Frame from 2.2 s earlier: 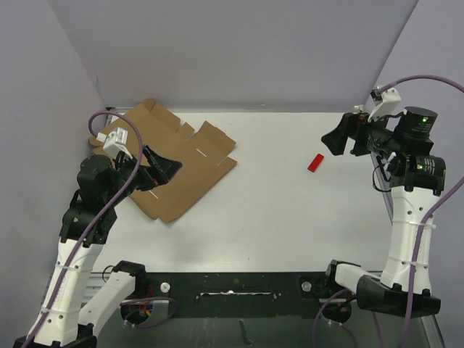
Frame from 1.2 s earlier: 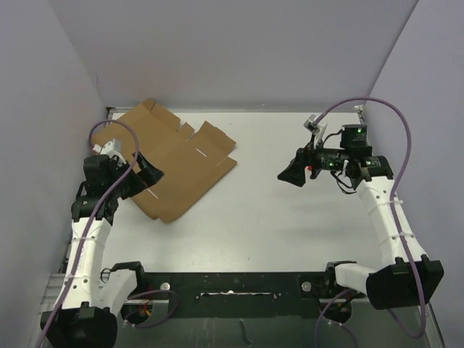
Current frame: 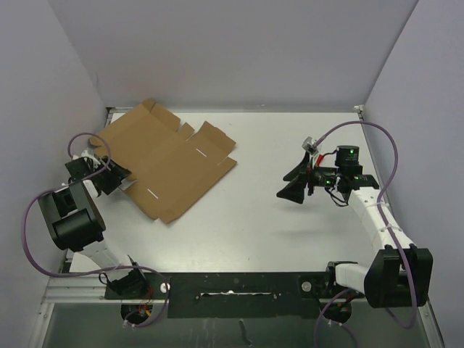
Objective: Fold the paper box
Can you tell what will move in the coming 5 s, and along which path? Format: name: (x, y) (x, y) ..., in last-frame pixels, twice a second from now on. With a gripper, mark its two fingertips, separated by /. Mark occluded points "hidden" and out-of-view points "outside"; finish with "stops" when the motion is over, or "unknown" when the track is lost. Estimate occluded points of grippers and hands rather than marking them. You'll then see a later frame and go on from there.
brown cardboard box: (165, 162) (170, 159) (214, 183) (230, 198) (235, 202) (235, 202) (234, 201) (232, 200) (226, 181) (228, 177) (230, 177)
robot's left gripper: (121, 182)/(130, 172) (133, 173)/(134, 172) (169, 183)/(170, 183) (193, 214)/(199, 210) (162, 208)/(181, 194) (161, 196)/(172, 181) (166, 187)/(173, 177) (171, 175)/(171, 175) (168, 143)/(169, 144) (172, 144)/(173, 145) (173, 147)/(174, 147)
robot's right gripper: (277, 194)/(283, 178) (281, 190)/(288, 175) (286, 187)/(294, 173) (289, 185)/(298, 172) (289, 187)/(298, 173) (293, 184)/(301, 173) (293, 185)/(301, 173) (292, 186)/(300, 174) (294, 186)/(304, 173) (291, 180)/(301, 168) (292, 179)/(302, 172)

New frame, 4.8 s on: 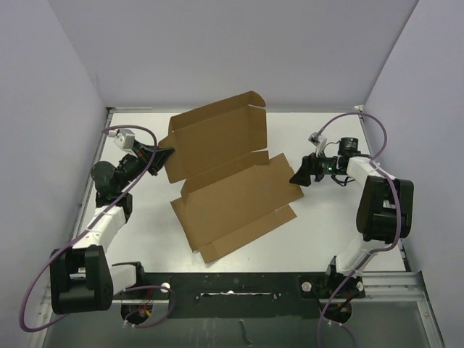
brown cardboard box: (229, 177) (232, 177) (236, 174) (238, 173) (238, 175) (237, 175) (236, 175) (237, 175) (239, 178) stops
robot's left gripper: (173, 147)/(174, 148) (175, 148)/(176, 149) (177, 150)/(178, 151) (177, 153)/(179, 155) (175, 151)/(180, 155) (175, 148)/(176, 148) (177, 148)/(178, 149) (178, 146)/(179, 147) (181, 147)/(182, 148) (181, 145)/(182, 146) (182, 149)/(183, 151)
robot's right gripper: (290, 180)/(300, 172) (291, 181)/(296, 177) (295, 176)/(296, 175) (301, 172)/(302, 172) (301, 173)/(302, 172) (301, 174)/(301, 174) (304, 176)/(307, 174) (300, 180)/(308, 159) (289, 175)/(294, 153) (278, 178)/(279, 173) (293, 183)/(295, 167)

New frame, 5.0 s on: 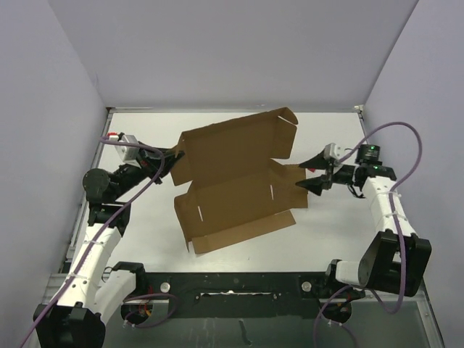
brown cardboard box: (236, 181) (238, 182) (240, 183) (243, 185) (247, 186) (245, 184) stops
robot's left gripper: (182, 149)/(183, 151) (184, 151)/(184, 153) (184, 152)/(185, 153) (187, 150)/(188, 151) (192, 150)/(193, 151) (191, 148)/(192, 149) (193, 147)/(193, 148) (194, 146)/(194, 147) (193, 143)/(193, 144) (192, 139)/(193, 141) (193, 143)/(193, 145)
robot's right gripper: (295, 182)/(298, 166) (302, 161)/(303, 159) (284, 175)/(286, 169) (280, 176)/(283, 164) (280, 175)/(283, 164) (282, 174)/(284, 168) (278, 177)/(281, 164) (275, 177)/(277, 166) (275, 175)/(276, 172) stops

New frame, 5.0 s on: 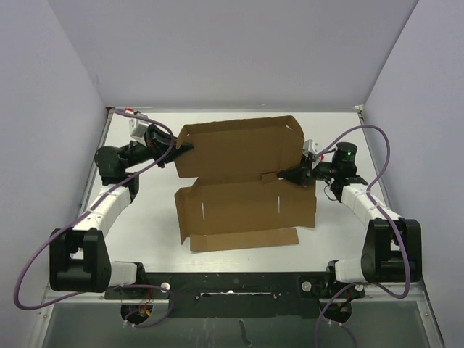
brown cardboard box: (244, 183) (243, 188) (241, 192) (241, 193) (233, 181) (222, 172) (218, 176) (217, 179) (217, 181) stops
robot's left gripper: (193, 143)/(193, 145) (193, 147)/(194, 148) (194, 149)/(194, 150) (193, 148)/(193, 149) (181, 147)/(182, 148) (170, 149)/(171, 150) (165, 152)/(166, 153) (166, 160)/(167, 160) stops
robot's right gripper: (277, 174)/(277, 172) (276, 179)/(277, 173) (272, 182)/(273, 174) (277, 179)/(278, 171) (303, 179)/(308, 166) (305, 185)/(306, 183) (286, 194)/(291, 191) (282, 189)/(288, 187) (280, 189)/(285, 187) (280, 190)/(285, 189) (276, 189)/(278, 187)

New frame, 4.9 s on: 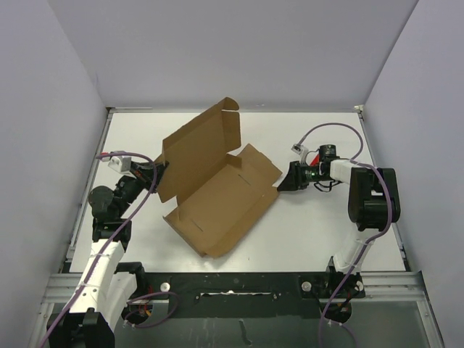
brown cardboard box: (214, 181) (217, 185) (218, 186) (218, 187) (219, 188) (219, 190) (220, 191) (220, 190) (224, 189) (228, 188) (230, 181)
robot's left gripper: (166, 160)/(168, 161) (167, 160)/(168, 161) (167, 160)/(168, 161) (168, 160)/(169, 161) (168, 161)/(169, 161) (169, 161)/(170, 161) (169, 161)/(170, 162) (169, 161)/(170, 162) (171, 162)/(172, 163) (177, 157)/(178, 159) (178, 157)/(179, 159)
robot's right gripper: (277, 189)/(280, 188) (273, 189)/(275, 187) (269, 194)/(272, 191) (266, 210)/(269, 204) (267, 215)/(269, 207) (267, 216)/(268, 213) (267, 217)/(267, 217) (268, 222)/(269, 222) (275, 207)/(276, 204) (298, 178)/(309, 164) (287, 174)/(289, 171)

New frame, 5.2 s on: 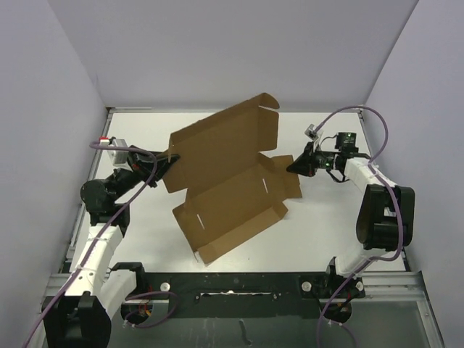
brown cardboard box: (230, 178) (233, 168) (231, 175) (230, 175) (231, 175) (231, 177) (230, 177) (229, 178) (227, 176) stops
robot's left gripper: (178, 153)/(179, 154) (185, 149)/(186, 150) (188, 159)/(189, 161) (187, 158)/(187, 160) (188, 161)/(189, 163) stops
robot's right gripper: (288, 168)/(288, 167) (291, 153)/(291, 152) (288, 162)/(289, 161) (283, 172)/(285, 169) (290, 175)/(294, 158) (310, 144)/(310, 143) (286, 167)/(287, 164) (279, 177)/(281, 168) (272, 182)/(275, 170) (270, 181)/(274, 168) (269, 185)/(272, 173)

